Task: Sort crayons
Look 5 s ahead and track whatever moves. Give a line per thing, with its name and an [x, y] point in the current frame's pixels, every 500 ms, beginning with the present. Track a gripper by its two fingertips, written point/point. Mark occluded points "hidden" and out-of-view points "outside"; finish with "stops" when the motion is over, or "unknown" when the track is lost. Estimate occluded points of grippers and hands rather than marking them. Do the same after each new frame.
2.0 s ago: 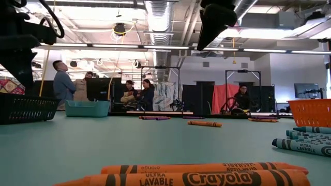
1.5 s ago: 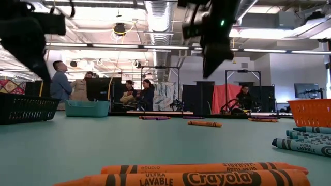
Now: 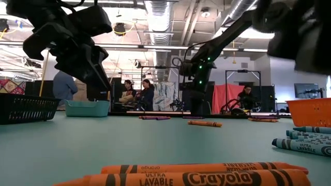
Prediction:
purple crayon: [193, 118] [194, 118] [194, 118] [180, 107] [165, 94] [148, 76] [133, 51] [119, 26] [115, 7] hidden hidden
robot's left gripper: [111, 89]/[106, 90] [111, 89]/[106, 90] [112, 89]/[107, 90] [113, 80]/[109, 81] [103, 51]/[102, 51] [94, 56]/[94, 56] [96, 37]/[93, 33] [95, 32]/[92, 24] [96, 15]/[91, 4] [97, 0]/outside outside
robot's right gripper: [192, 115]/[192, 115] [193, 119]/[193, 119] [193, 119]/[193, 119] [179, 107]/[179, 107] [163, 93]/[163, 93] [148, 76]/[148, 76] [133, 52]/[133, 52] [120, 23]/[120, 23] [118, 6]/[118, 6] outside outside

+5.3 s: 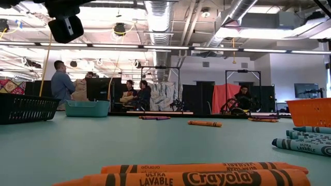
purple crayon: hidden hidden [96, 4] [98, 8] [96, 39] [61, 63] [37, 77] [24, 86] hidden hidden hidden
robot's left gripper: outside [97, 1]/outside [96, 2]/outside [98, 6]/[98, 5] [91, 43]/[91, 43] [54, 70]/[54, 70] [28, 75]/[28, 75] [11, 91]/[12, 91] [15, 94]/[15, 94] [11, 98]/[17, 97] [41, 81]/[46, 79]
robot's right gripper: outside [106, 4]/[106, 4] [106, 6]/[106, 6] [111, 14]/[107, 9] [123, 22]/[115, 5] [150, 41]/[142, 28] [163, 51]/[157, 41] [164, 52]/[157, 42] [167, 52]/[159, 43] [168, 51]/[159, 41] [170, 51]/[160, 41]

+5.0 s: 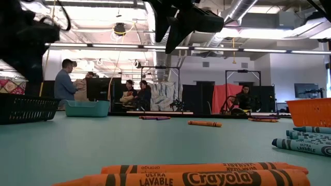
robot's left gripper: [41, 81]/[46, 79] [87, 40]/[88, 37] [98, 46]/[96, 44] [110, 81]/[104, 87] [125, 79]/[119, 84] [118, 80]/[110, 84] [110, 78]/[101, 81] [111, 78]/[101, 82] [112, 77]/[103, 81] [114, 75]/[105, 79] [114, 76]/[105, 79]
robot's right gripper: [170, 51]/[160, 41] [183, 54]/[174, 45] [192, 59]/[182, 52] [186, 63]/[182, 57] [203, 90]/[201, 81] [202, 84]/[204, 76] [194, 92]/[197, 84] [200, 95]/[203, 92] [205, 117]/[208, 114] [206, 119]/[209, 117] [200, 117]/[205, 114]

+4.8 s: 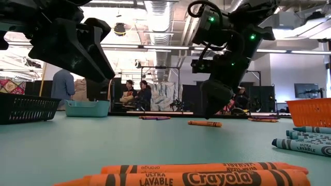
orange crayon: [206, 122] [206, 122] [208, 123] [210, 123] [214, 115] [237, 93] [293, 80] [326, 87] [326, 89] [327, 92] hidden
robot's left gripper: [114, 76]/[105, 79] [114, 76]/[105, 79] [114, 75]/[105, 79] [114, 75]/[105, 79] [114, 75]/[106, 79] [114, 75]/[106, 79] [119, 76]/[112, 80] [125, 76]/[119, 79] [129, 76]/[123, 78] stops
robot's right gripper: [204, 117]/[208, 114] [201, 118]/[205, 114] [210, 125]/[213, 122] [214, 124]/[214, 123] [216, 113]/[216, 112] [240, 88]/[240, 88] [302, 74]/[302, 74] outside outside outside outside

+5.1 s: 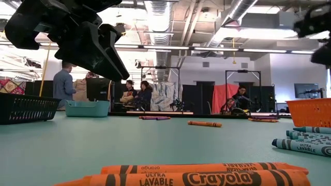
orange crayon: [205, 123] [205, 123] [205, 123] [205, 123] [205, 123] [205, 123] [205, 123] [205, 123] [204, 123] [220, 114] [266, 99]
robot's left gripper: [129, 76]/[122, 79] [121, 78]/[113, 80] [99, 89]/[89, 91] [99, 87]/[88, 90] [99, 87]/[88, 90] [99, 87]/[88, 90] [99, 87]/[88, 90] [99, 86]/[89, 89] [100, 86]/[89, 88] [100, 86]/[89, 88] [110, 79]/[100, 81]
robot's right gripper: [329, 86]/outside [226, 94]/[229, 91] [204, 102]/[208, 100] [204, 102]/[208, 101] [204, 102]/[208, 101] [204, 103]/[208, 101] [205, 103]/[208, 101] [206, 119]/[209, 116] [209, 137]/[210, 135] [218, 119]/[218, 119] [291, 83]/[291, 83]

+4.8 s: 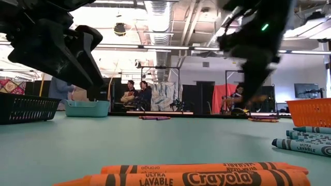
orange crayon: [245, 100] [297, 96] [328, 94] hidden hidden hidden hidden hidden hidden hidden hidden
teal crayon: [307, 147] [307, 147] [307, 147] [307, 147] [307, 147] [307, 147] [309, 148] [312, 148] [306, 144] [272, 124] [245, 107]
robot's left gripper: [103, 83]/[93, 85] [124, 69]/[113, 68] [156, 17]/[144, 10] [220, 41]/[206, 39] [316, 96]/[311, 102] [296, 117]/[290, 121] [298, 145]/[291, 150] [289, 151]/[288, 153] [266, 168]/[265, 168] [256, 150]/[256, 150] [213, 143]/[213, 143]
robot's right gripper: [254, 96]/[254, 96] outside outside outside outside outside outside outside outside outside outside

